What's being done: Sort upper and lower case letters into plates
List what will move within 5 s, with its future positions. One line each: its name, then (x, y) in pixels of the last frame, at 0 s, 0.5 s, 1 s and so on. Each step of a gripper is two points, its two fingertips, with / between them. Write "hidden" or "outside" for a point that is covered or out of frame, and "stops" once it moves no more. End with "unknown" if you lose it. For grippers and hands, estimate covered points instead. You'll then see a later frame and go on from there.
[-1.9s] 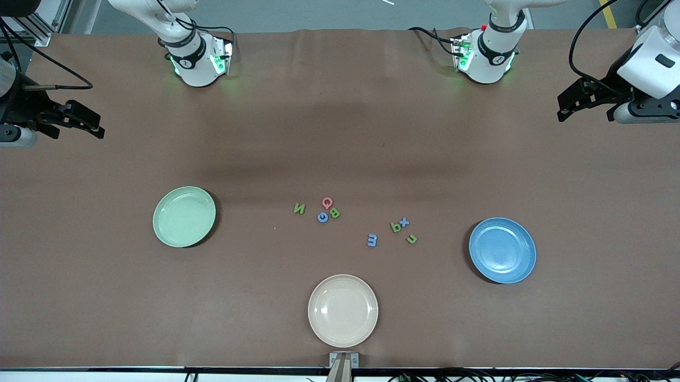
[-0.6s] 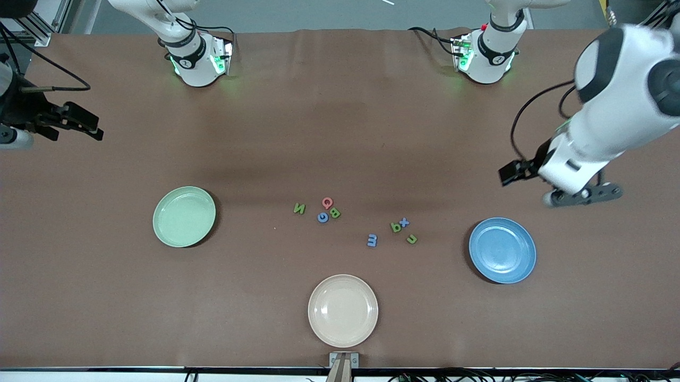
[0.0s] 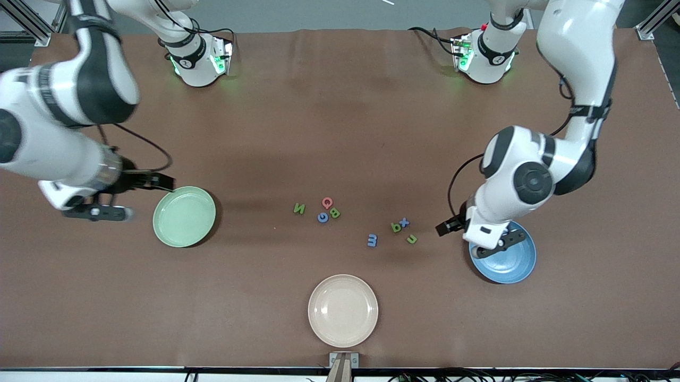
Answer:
green letter N: (300, 209) (300, 209) (300, 209) (300, 209) (300, 209) (300, 209) (261, 210) (220, 210) (184, 211) (193, 208) hidden
green lowercase u: (411, 239) (411, 239) hidden hidden hidden hidden hidden hidden hidden (513, 247) (513, 247)
robot's left gripper: (443, 231)/(470, 219) (415, 245)/(434, 230) (408, 248)/(423, 235) (406, 245)/(419, 234) (409, 245)/(416, 239) (438, 259)/(445, 254) (495, 256)/(503, 253) (508, 249)/(519, 246) (478, 252)/(506, 243) (420, 239)/(446, 229) (397, 238)/(416, 227)
robot's right gripper: (136, 186)/(171, 188) (244, 194)/(274, 200) (281, 204)/(303, 209) (285, 206)/(306, 210) (290, 205)/(308, 209) (292, 205)/(306, 208) (286, 208)/(295, 210) (214, 219)/(224, 219) (185, 212)/(195, 211) (182, 208)/(201, 206) (204, 213)/(233, 214)

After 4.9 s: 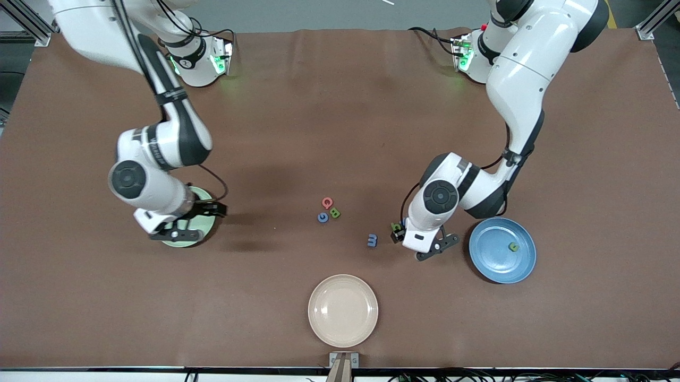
robot's left gripper: (400, 238)/(421, 227) (384, 236)/(398, 222) (385, 235)/(396, 221) (382, 232)/(393, 219) (385, 233)/(395, 222) (392, 236)/(399, 228) (392, 236)/(397, 229) (431, 259)/(437, 253) (471, 267)/(479, 262) (487, 259)/(495, 255) (486, 257)/(510, 247)
robot's right gripper: (192, 214)/(221, 214) (268, 210)/(294, 216) (293, 211)/(318, 221) (306, 211)/(330, 223) (310, 215)/(328, 223) (316, 215)/(326, 220) (299, 223)/(308, 227) (211, 226)/(221, 227) (174, 212)/(184, 212) (168, 212)/(189, 212) (231, 208)/(258, 215)

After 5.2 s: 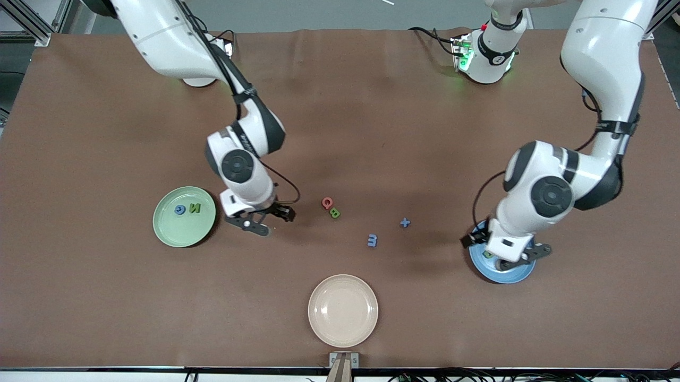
red letter Q: (327, 203) (327, 203) (327, 203) hidden hidden hidden hidden hidden hidden hidden (203, 216)
blue lowercase x: (405, 223) (405, 223) hidden hidden hidden hidden hidden hidden hidden (498, 261) (498, 261)
robot's left gripper: (467, 243)/(496, 232) (408, 229)/(431, 218) (397, 228)/(413, 216) (398, 227)/(412, 216) (401, 226)/(407, 221) (422, 247)/(428, 243) (481, 264)/(489, 260) (490, 262)/(506, 257) (428, 256)/(454, 244) (386, 244)/(411, 233) (364, 244)/(388, 249)
robot's right gripper: (262, 209)/(288, 219) (291, 203)/(316, 214) (310, 198)/(335, 205) (315, 199)/(337, 203) (319, 200)/(337, 203) (321, 204)/(331, 206) (273, 226)/(284, 227) (200, 223)/(211, 222) (194, 212)/(205, 211) (191, 214)/(206, 212) (202, 219)/(231, 217)

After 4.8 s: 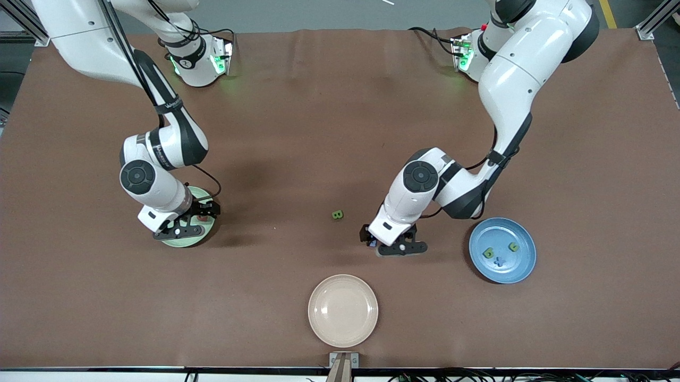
robot's left gripper: (369, 243)/(396, 241) (363, 246)/(383, 253) (363, 238)/(381, 245) (362, 237)/(378, 243) (364, 237)/(372, 241) (392, 254)/(400, 256) (442, 256)/(451, 258) (470, 243)/(478, 244) (480, 243)/(500, 245) (485, 250)/(517, 252) (498, 252)/(532, 253)
robot's right gripper: (188, 219)/(213, 216) (239, 214)/(268, 218) (303, 204)/(331, 210) (311, 209)/(339, 212) (322, 210)/(347, 211) (328, 213)/(349, 212) (333, 214)/(344, 214) (300, 226)/(312, 226) (205, 234)/(217, 232) (172, 225)/(183, 222) (165, 221)/(187, 217)

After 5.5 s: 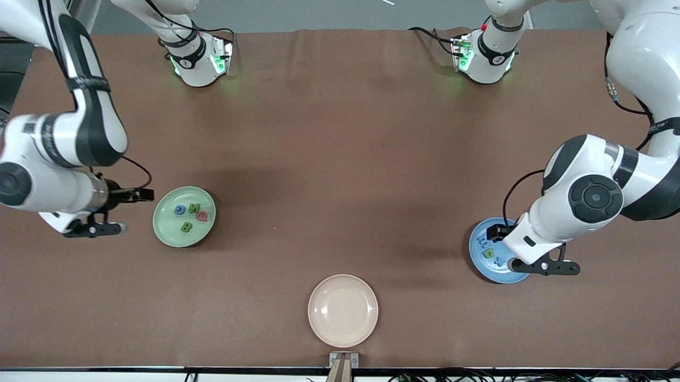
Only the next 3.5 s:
robot's left gripper: (496, 239)/(534, 241) (525, 225)/(567, 224) (541, 197)/(586, 196) (570, 154)/(616, 152) (573, 138)/(618, 137) (564, 137)/(609, 137) (554, 130)/(598, 131) (555, 121)/(599, 121)
robot's right gripper: (117, 200)/(150, 197) (71, 198)/(110, 198) (82, 183)/(120, 183) (77, 158)/(117, 157) (70, 132)/(111, 132) (71, 136)/(111, 135) (68, 143)/(108, 143) (69, 149)/(109, 148)

